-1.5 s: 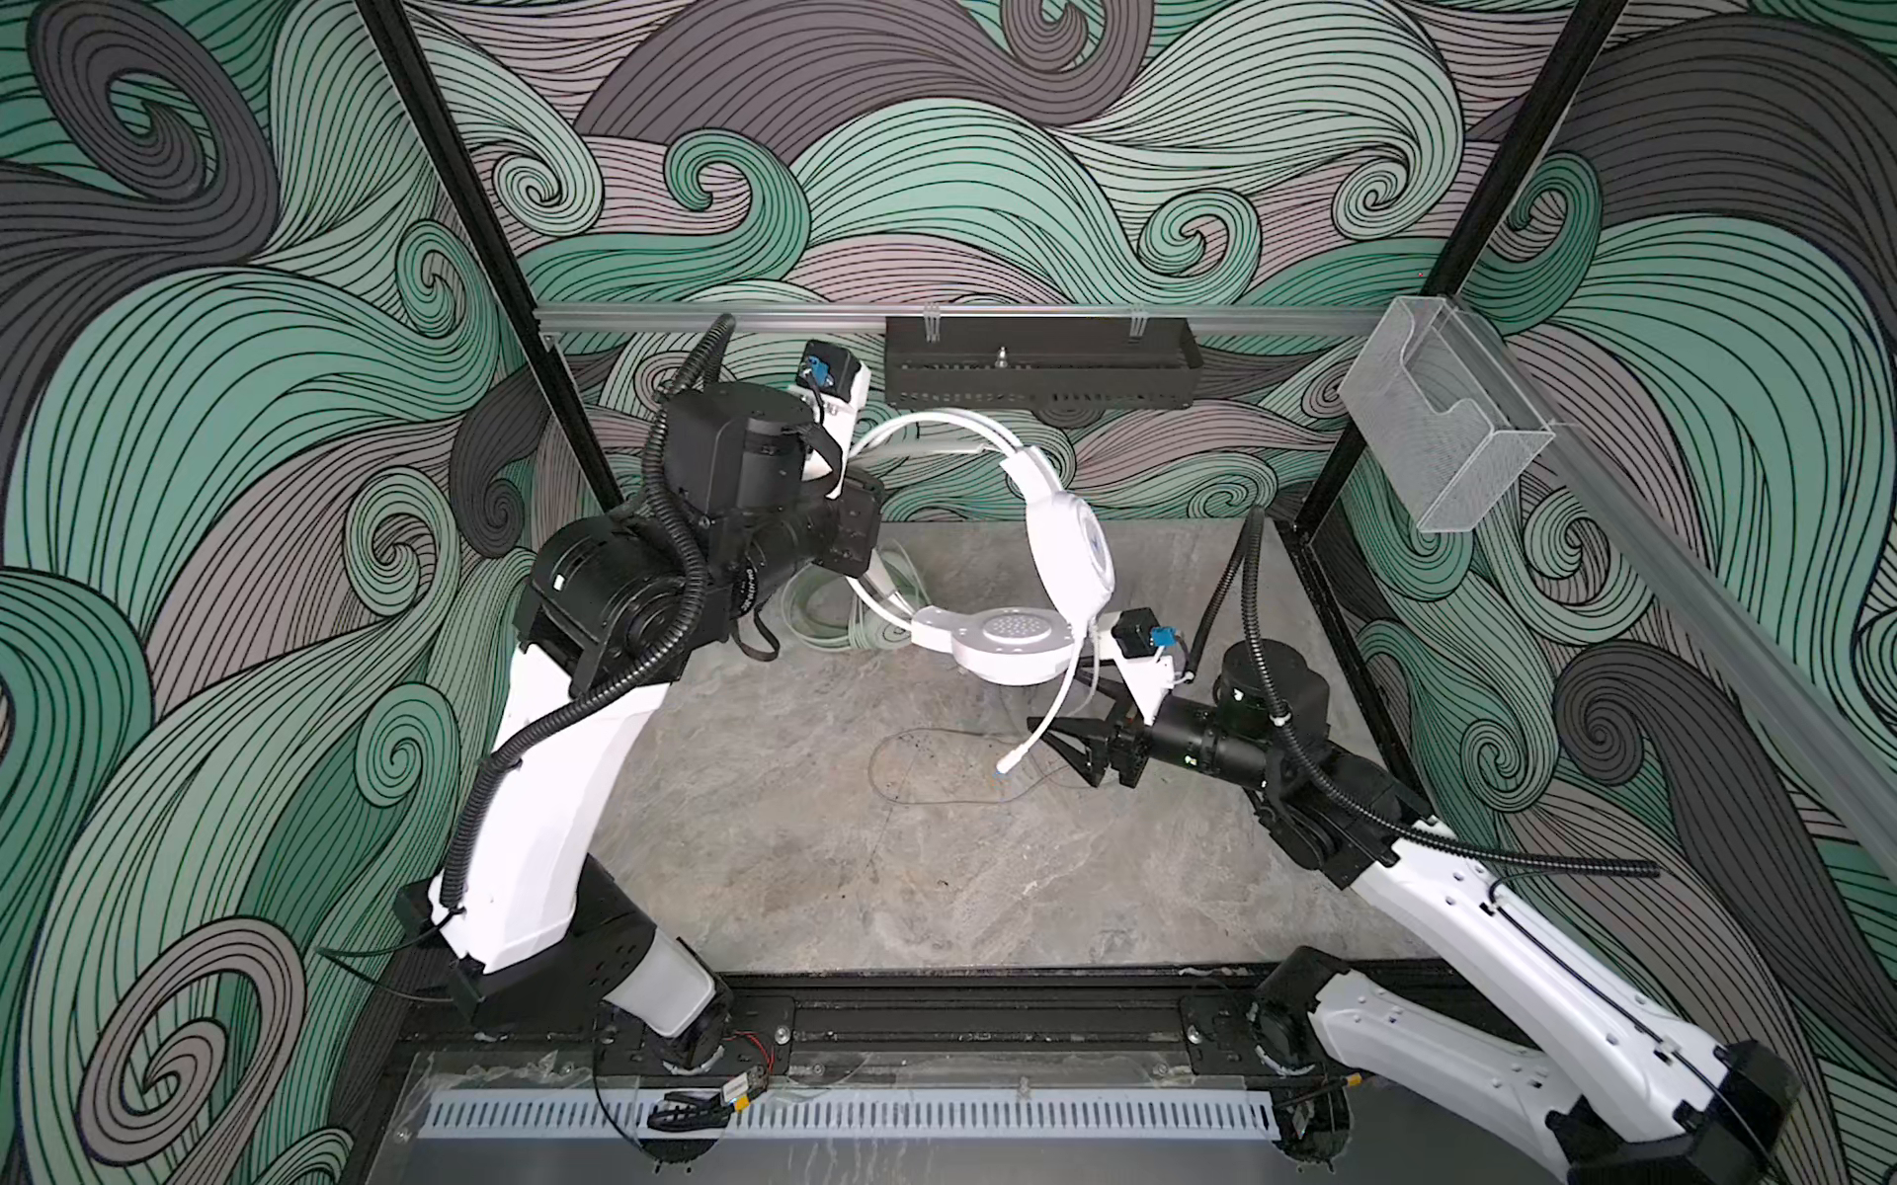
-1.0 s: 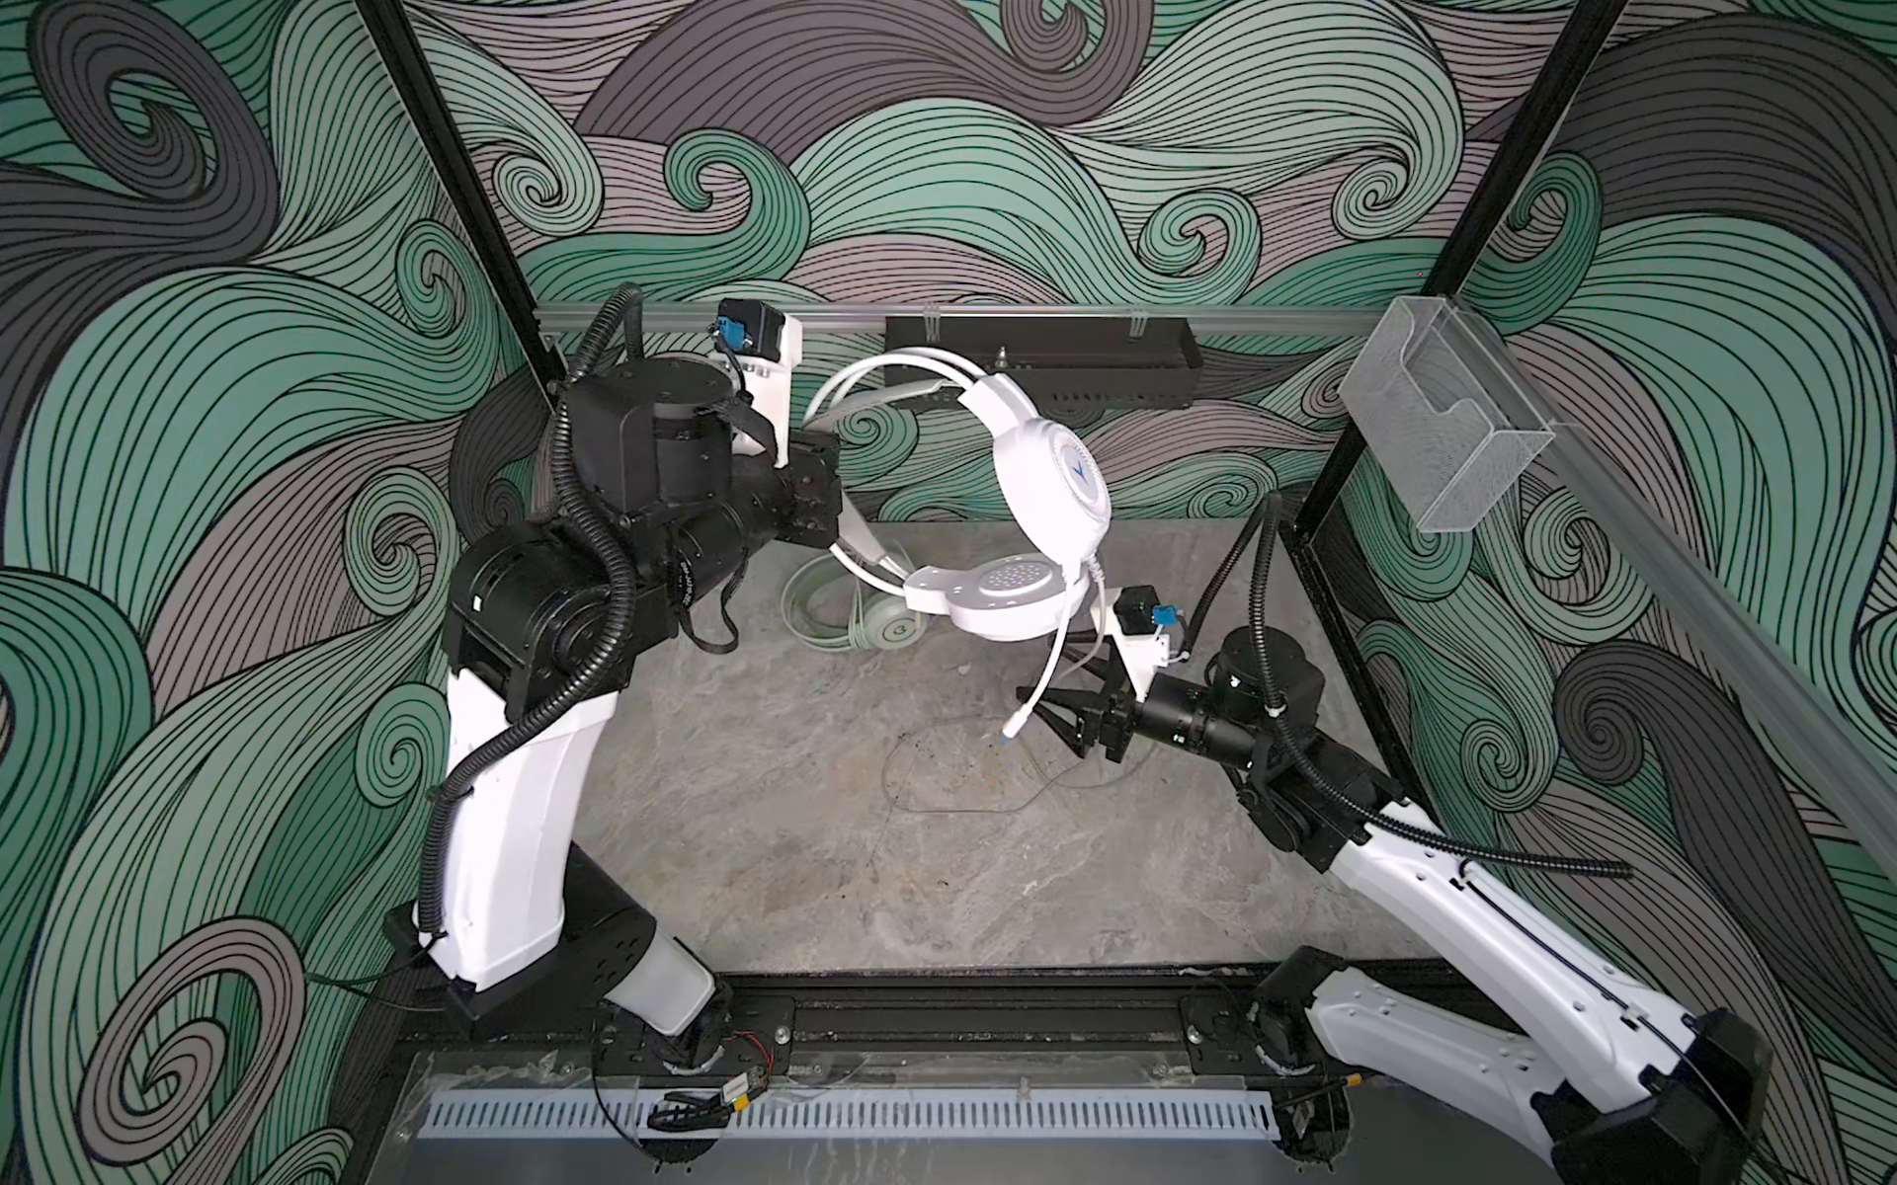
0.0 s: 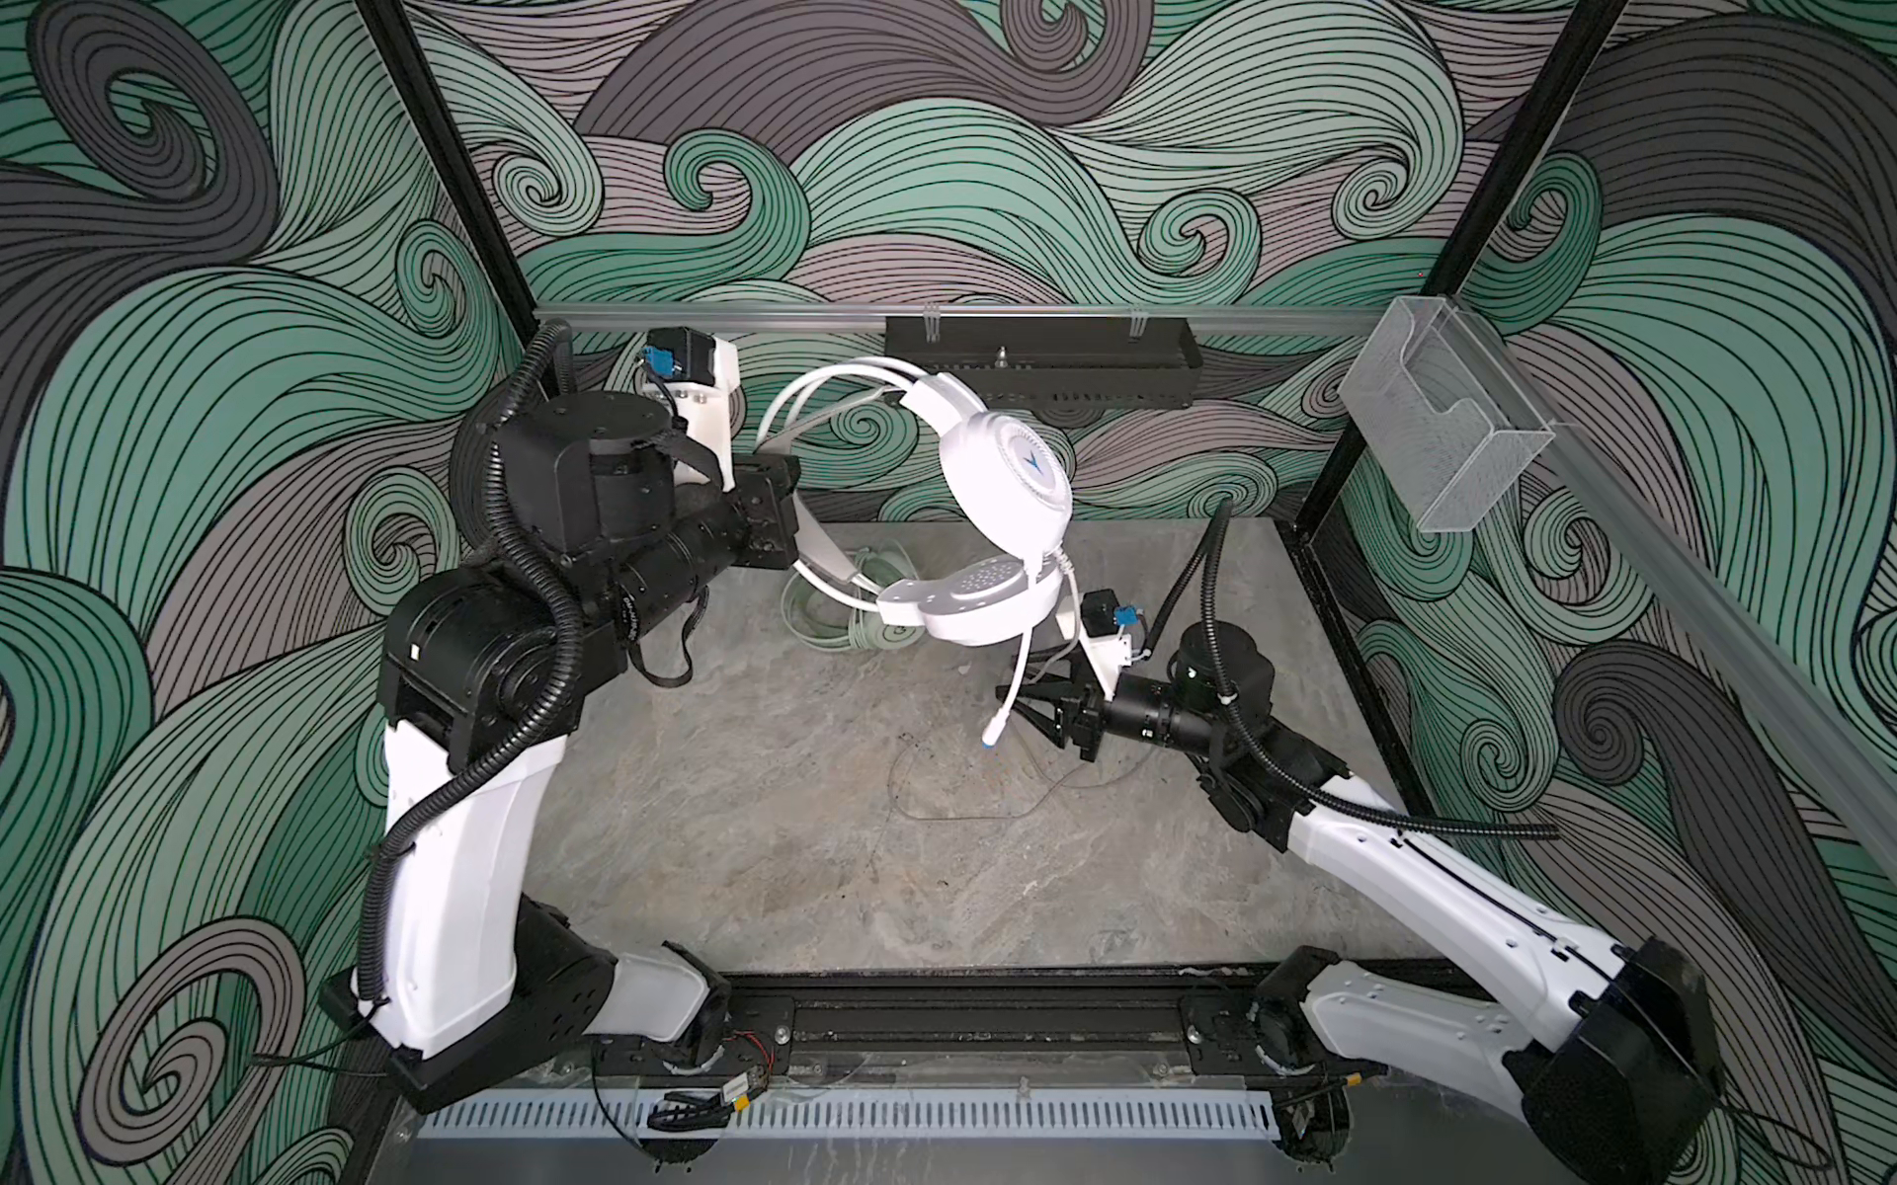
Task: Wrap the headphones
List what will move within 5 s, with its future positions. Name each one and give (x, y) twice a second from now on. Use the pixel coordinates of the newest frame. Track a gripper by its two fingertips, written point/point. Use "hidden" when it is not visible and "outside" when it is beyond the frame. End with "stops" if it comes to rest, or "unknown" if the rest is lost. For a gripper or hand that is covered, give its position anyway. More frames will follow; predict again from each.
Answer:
white headphones with cable: (937, 507) (938, 485) (939, 463) (940, 441) (931, 427) (927, 427) (906, 439) (888, 500) (878, 589) (932, 688) (972, 751)
robot's left gripper: (790, 466)/(796, 466) (780, 457)/(785, 457) (793, 444)/(797, 444) (809, 428)/(813, 428) (811, 433)/(816, 432) (813, 441)/(816, 440) (795, 446)/(798, 444) (788, 496)/(792, 494) (769, 597)/(773, 596) (832, 627)/(836, 629) (885, 665)/(888, 668)
robot's right gripper: (997, 690)/(1010, 664) (990, 702)/(1009, 661) (983, 696)/(1000, 650) (983, 685)/(995, 654) (981, 680)/(995, 644) (971, 669)/(984, 640) (982, 664)/(982, 662) (1050, 665)/(1051, 663) (1146, 652)/(1147, 650) (1064, 616)/(1065, 614) (1021, 618)/(1022, 616)

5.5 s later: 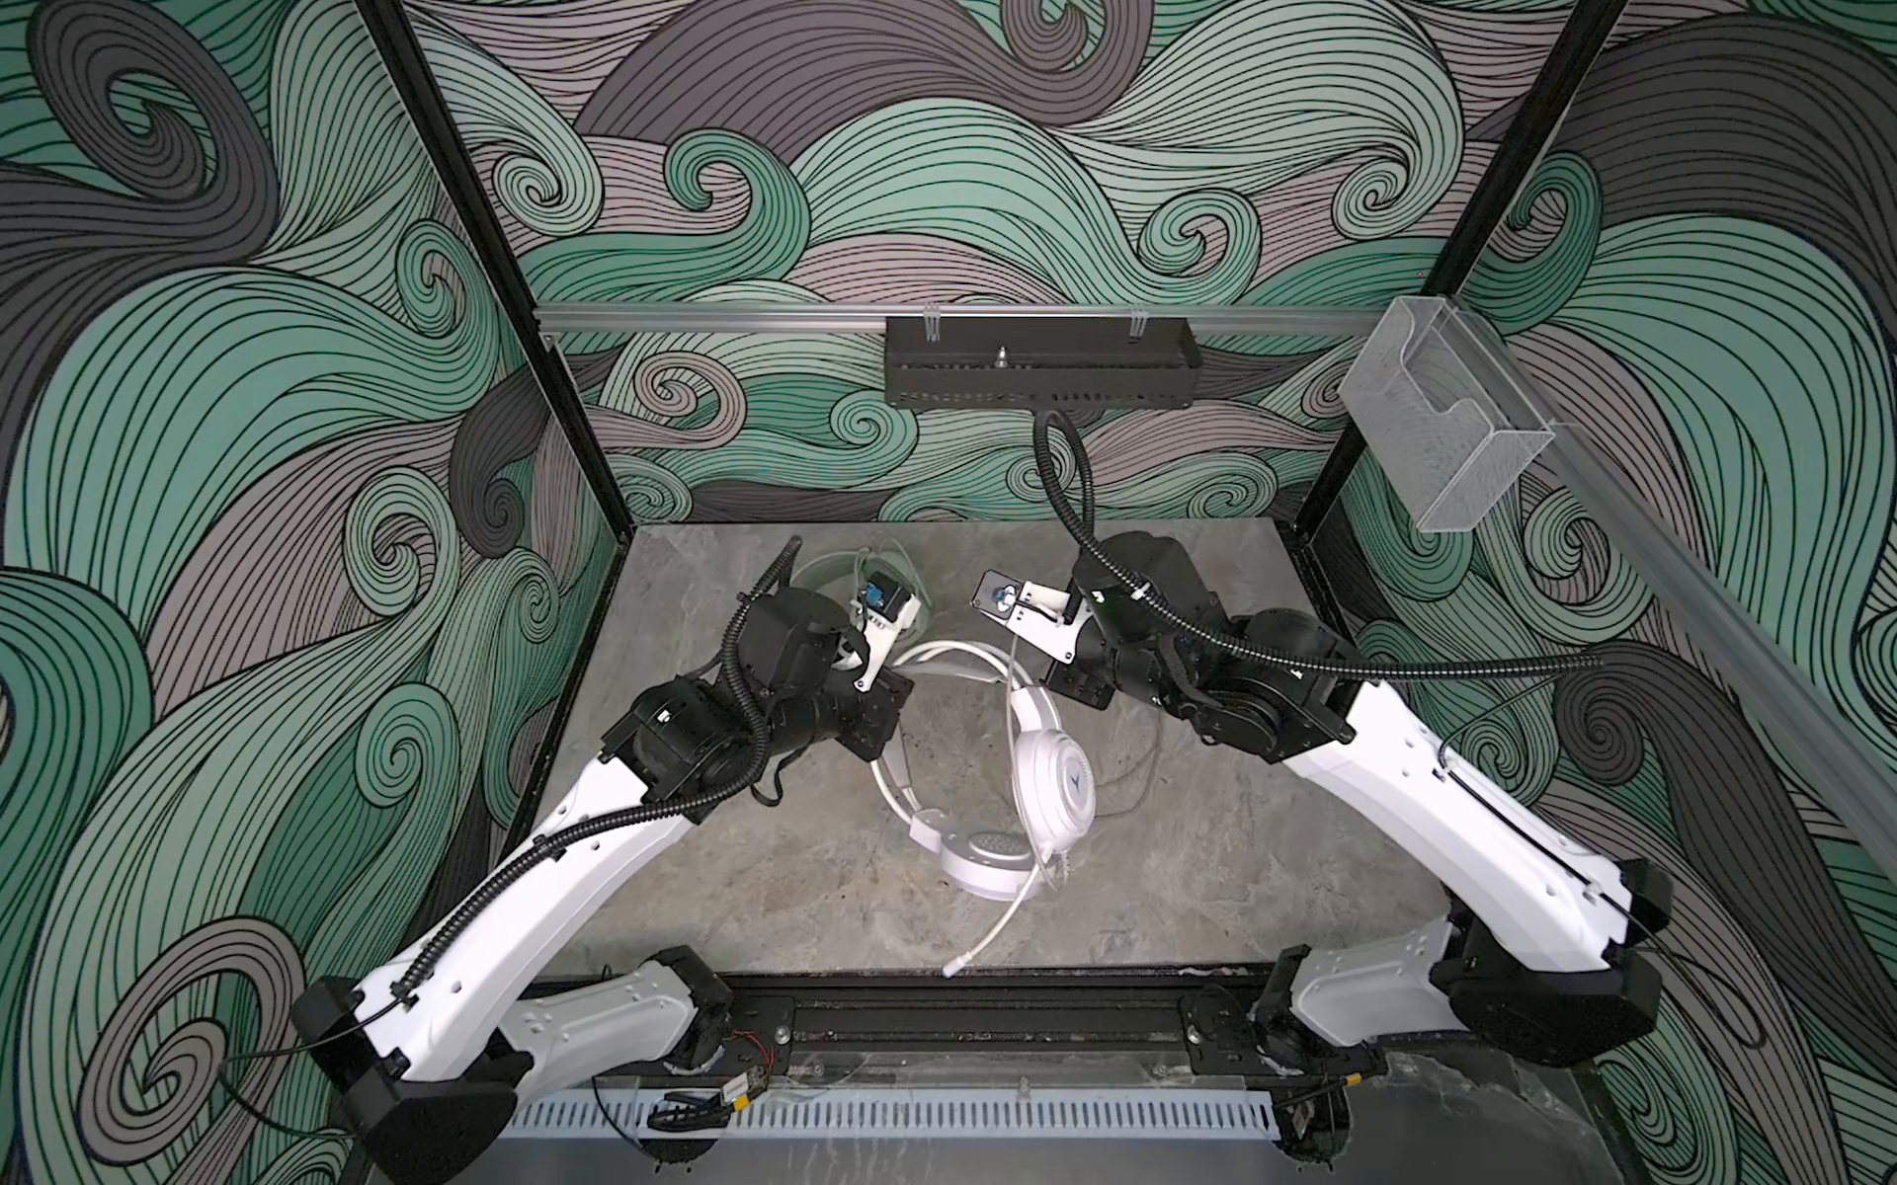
white headphones with cable: (993, 773) (1011, 770) (1020, 758) (1020, 686) (1024, 640) (1030, 606) (1034, 597) (1032, 588) (1018, 568) (995, 537) (976, 536)
robot's left gripper: (908, 687)/(911, 689) (920, 687)/(923, 688) (924, 684)/(927, 685) (908, 625)/(912, 627) (905, 588)/(909, 589) (904, 555)/(908, 556) (910, 556)/(914, 557) (909, 547)/(913, 547) (909, 546)/(912, 546) (865, 540)/(869, 539) (851, 519)/(854, 518)
robot's right gripper: (1040, 618)/(1041, 616) (1043, 632)/(1053, 610) (1058, 632)/(1084, 587) (1088, 652)/(1131, 608) (1072, 679)/(1110, 646) (1020, 705)/(1050, 670) (985, 711)/(1010, 680) (976, 722)/(994, 701) (994, 734)/(998, 729) (1019, 736)/(1020, 735) (1031, 809)/(1032, 807)

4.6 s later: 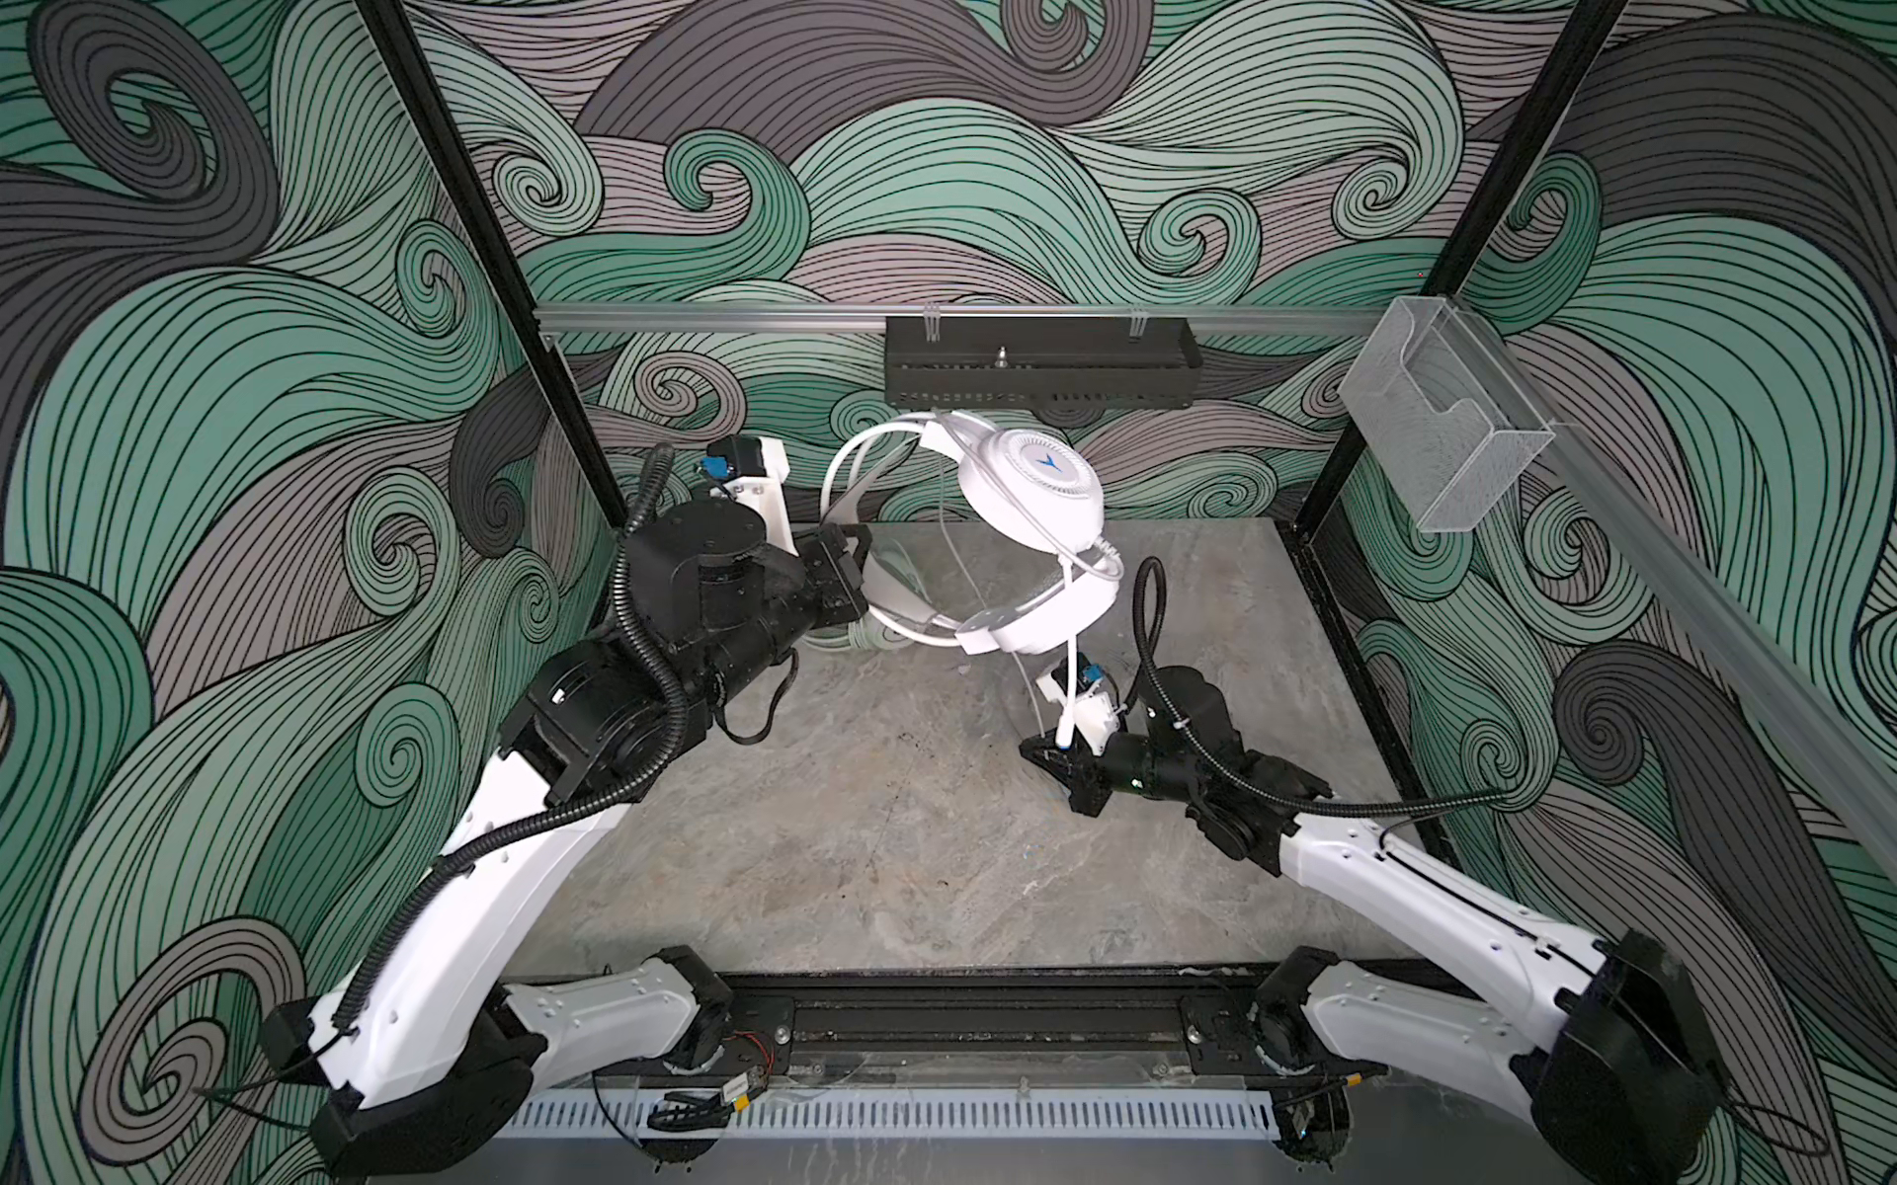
white headphones with cable: (990, 530) (973, 537) (956, 544) (944, 560) (940, 590) (961, 622) (984, 693) (995, 755) (1020, 795) (1029, 811) (1016, 801)
robot's left gripper: (862, 535)/(866, 534) (841, 516)/(845, 514) (826, 530)/(830, 529) (813, 558)/(817, 557) (815, 576)/(819, 575) (857, 598)/(861, 598) (884, 625)/(888, 626) (912, 679)/(916, 681) (943, 700)/(946, 702) (952, 710)/(955, 713) (938, 702)/(941, 705)
robot's right gripper: (1022, 750)/(1023, 748) (1029, 824)/(1030, 822) (1017, 838)/(1018, 835) (1032, 799)/(1033, 796) (1022, 767)/(1023, 764) (996, 754)/(996, 751) (1025, 746)/(1026, 743) (1012, 726)/(1013, 722) (1026, 695)/(1027, 692) (1059, 660)/(1060, 657) (1108, 638)/(1110, 635)

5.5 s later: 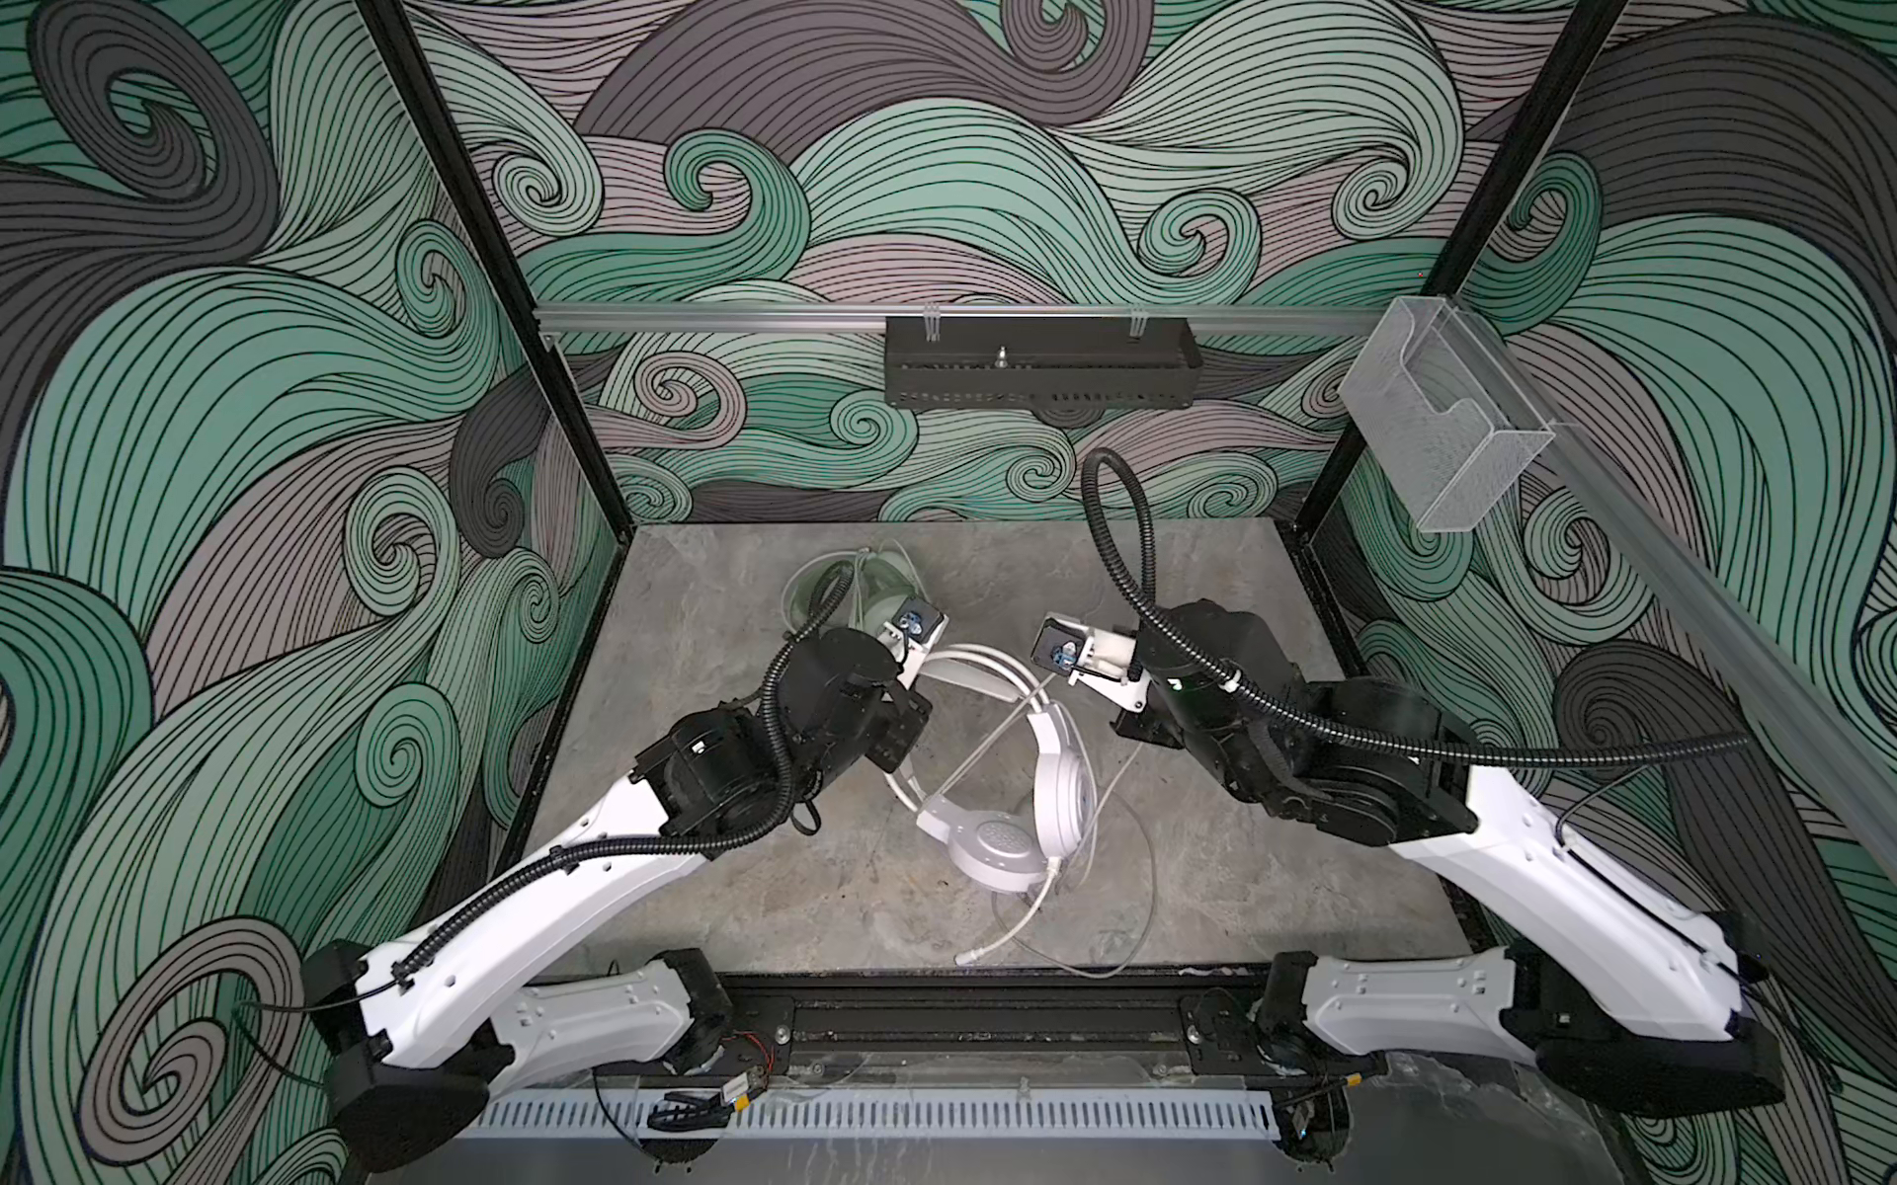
white headphones with cable: (999, 776) (981, 755) (961, 736) (960, 726) (926, 713) (874, 692) (847, 683) (882, 699) (918, 716) (859, 653) (856, 611)
robot's left gripper: (911, 675)/(914, 678) (895, 655)/(898, 657) (872, 632)/(875, 635) (880, 637)/(884, 639) (809, 635)/(813, 636) (695, 625)/(699, 625) (738, 650)/(742, 651) (845, 673)/(848, 674) (840, 672)/(844, 673) (734, 638)/(738, 638) (722, 613)/(726, 612)
robot's right gripper: (1120, 632)/(1121, 630) (1133, 619)/(1133, 616) (1096, 618)/(1097, 615) (1096, 605)/(1097, 602) (1112, 633)/(1113, 629) (1163, 645)/(1165, 642) (1180, 514)/(1182, 512) (1013, 524)/(1014, 521) (1025, 562)/(1027, 559) (1147, 617)/(1150, 615) (1170, 641)/(1231, 634)

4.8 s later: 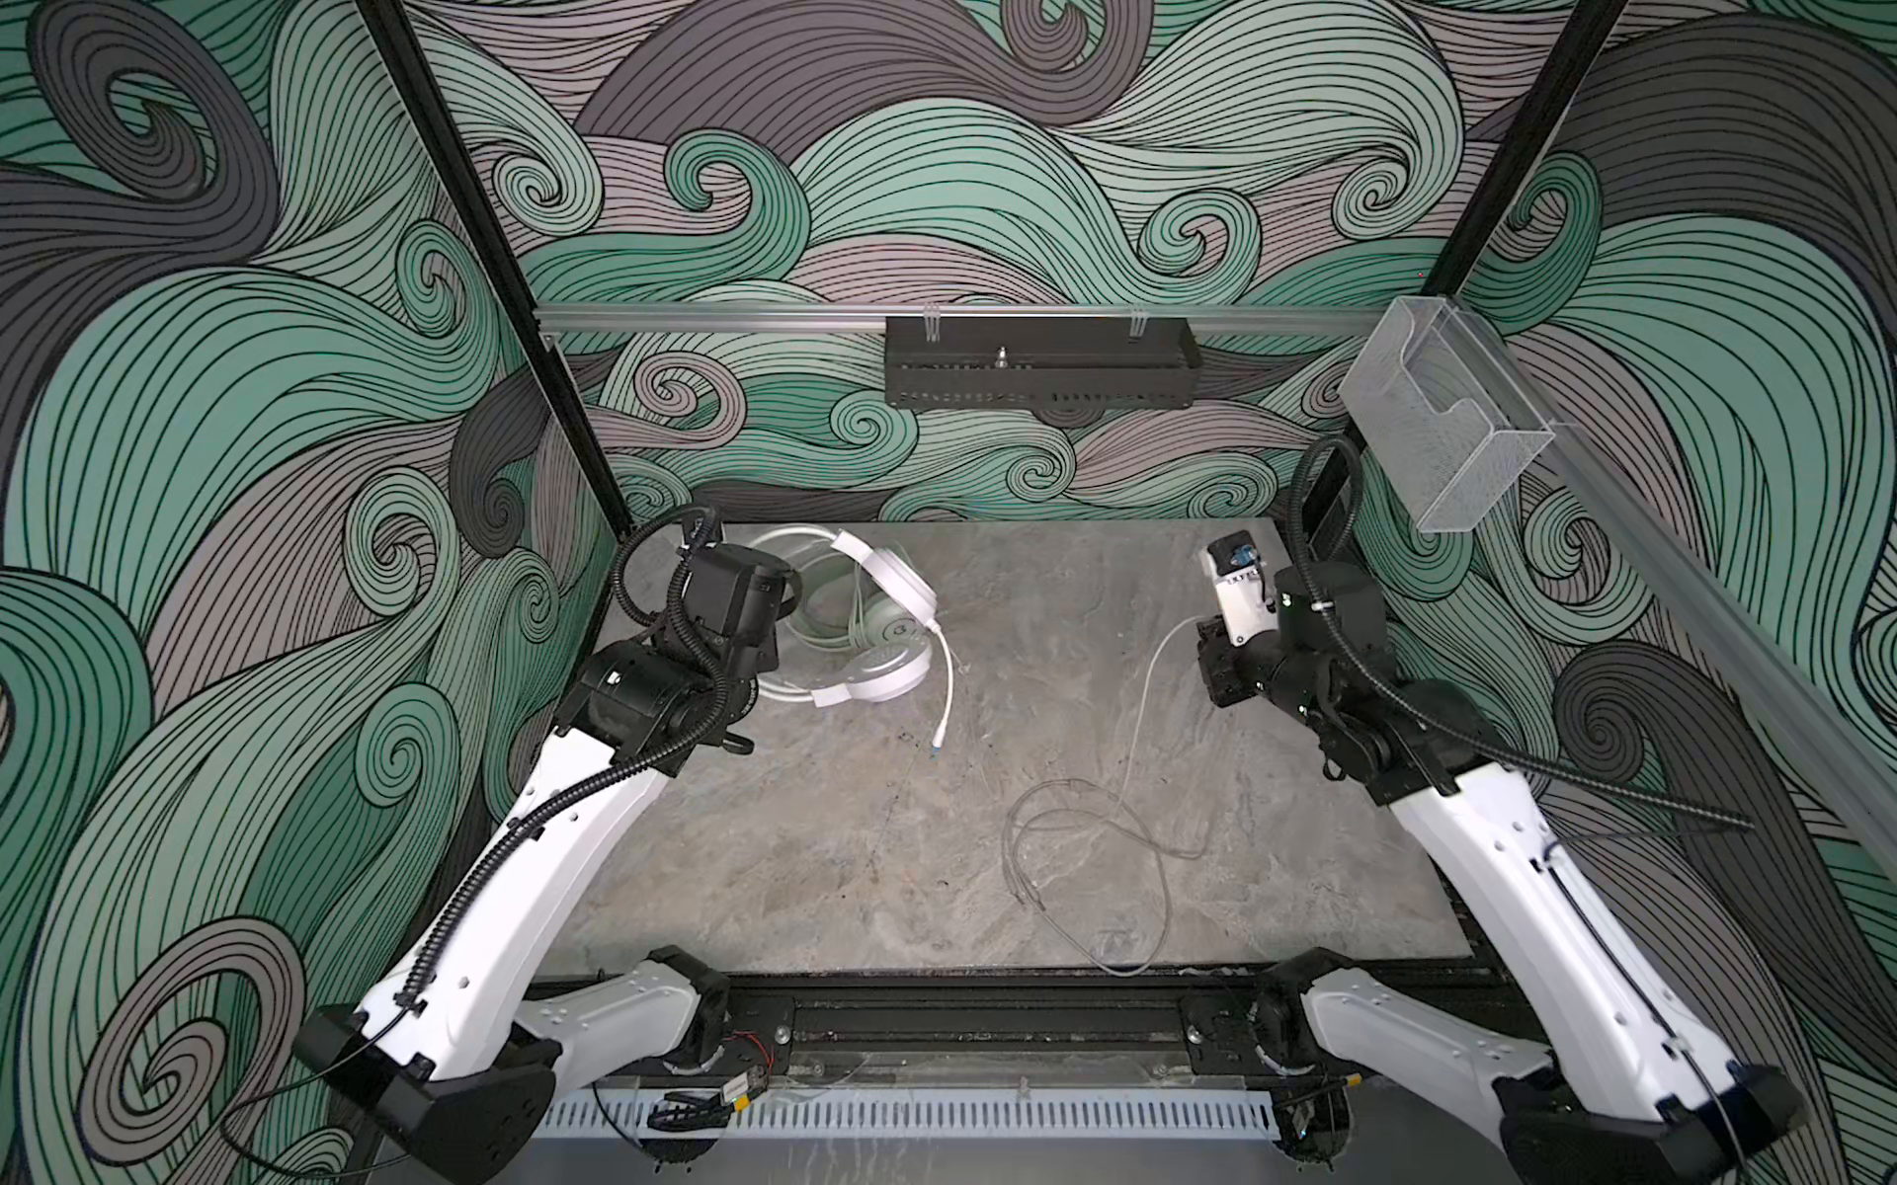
white headphones with cable: (851, 616) (863, 604) (910, 572) (920, 574) (925, 575) (925, 575) (913, 592) (913, 634) (983, 686) (1040, 744) (1055, 761)
robot's left gripper: (715, 613)/(719, 612) (727, 597)/(731, 596) (781, 551)/(785, 551) (804, 551)/(808, 551) (798, 548)/(801, 548) (798, 548)/(801, 548) (789, 561)/(794, 561) (800, 598)/(804, 598) (885, 624)/(889, 625) (945, 654)/(948, 656) (958, 658)/(961, 660)
robot's right gripper: (1196, 629)/(1213, 623) (1163, 646)/(1232, 652) (1109, 710)/(1150, 769) (1060, 717)/(1095, 776) (1041, 732)/(1070, 777) (1041, 749)/(1047, 757) (1127, 626)/(1128, 627) (1093, 564)/(1095, 563) (1008, 498)/(1011, 497) (985, 513)/(987, 512) (1040, 509)/(1042, 508)

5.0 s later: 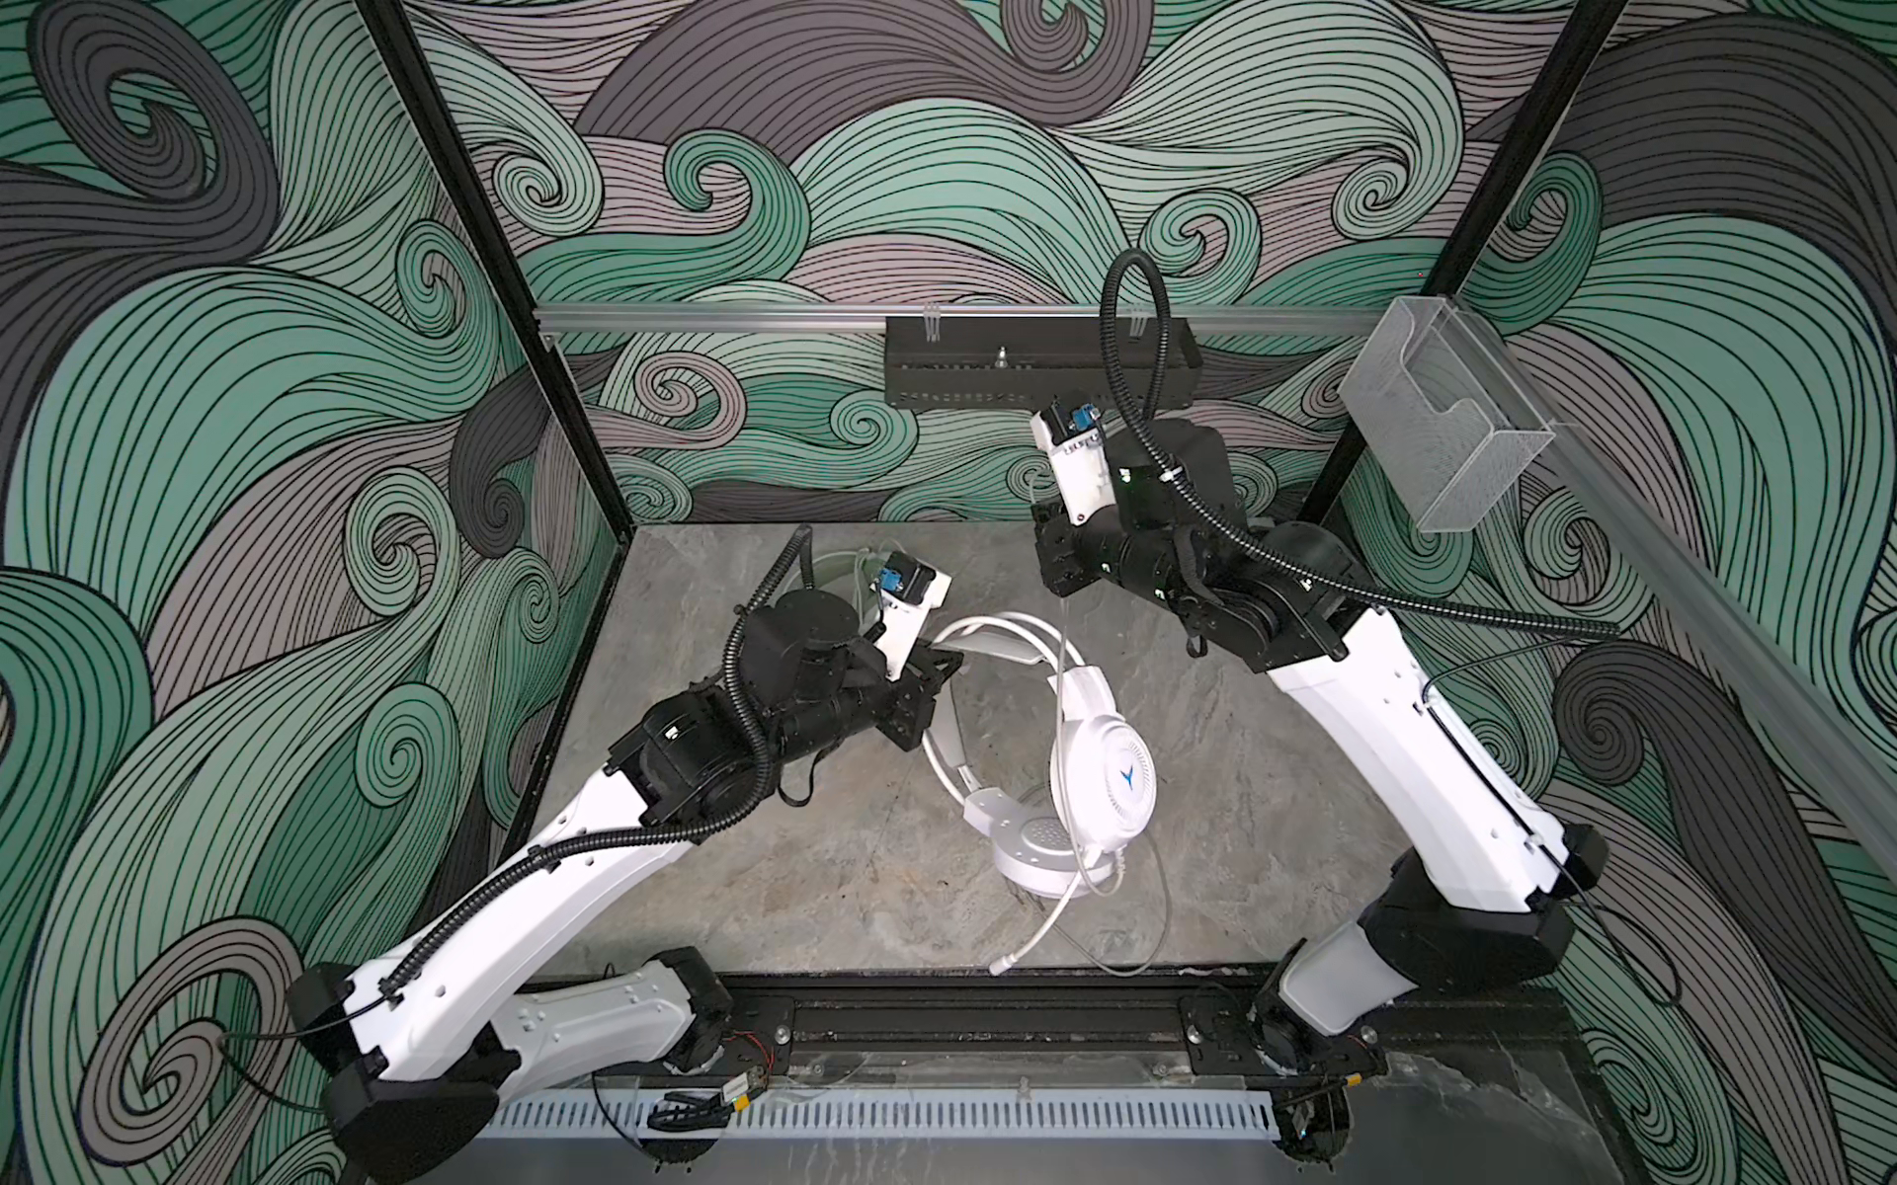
white headphones with cable: (1055, 761) (1067, 755) (1063, 715) (1069, 613) (1086, 552) (1093, 540) (1096, 531) (1098, 522) (1087, 509) (1049, 488) (1010, 467)
robot's left gripper: (958, 658)/(961, 660) (968, 651)/(971, 653) (957, 635)/(960, 637) (946, 538)/(949, 539) (944, 489)/(948, 489) (948, 486)/(951, 486) (945, 476)/(949, 477) (954, 470)/(958, 470) (953, 469)/(957, 469) (908, 463)/(912, 462) (876, 475)/(880, 474)
robot's right gripper: (1040, 509)/(1042, 508) (1054, 521)/(1101, 500) (1124, 531)/(1190, 500) (1103, 615)/(1153, 577) (1073, 655)/(1103, 611) (1058, 670)/(1079, 625) (1028, 720)/(1041, 677) (1013, 761)/(1027, 730) (1005, 768)/(1008, 757) (1028, 787)/(1029, 784) (1051, 827)/(1052, 825)

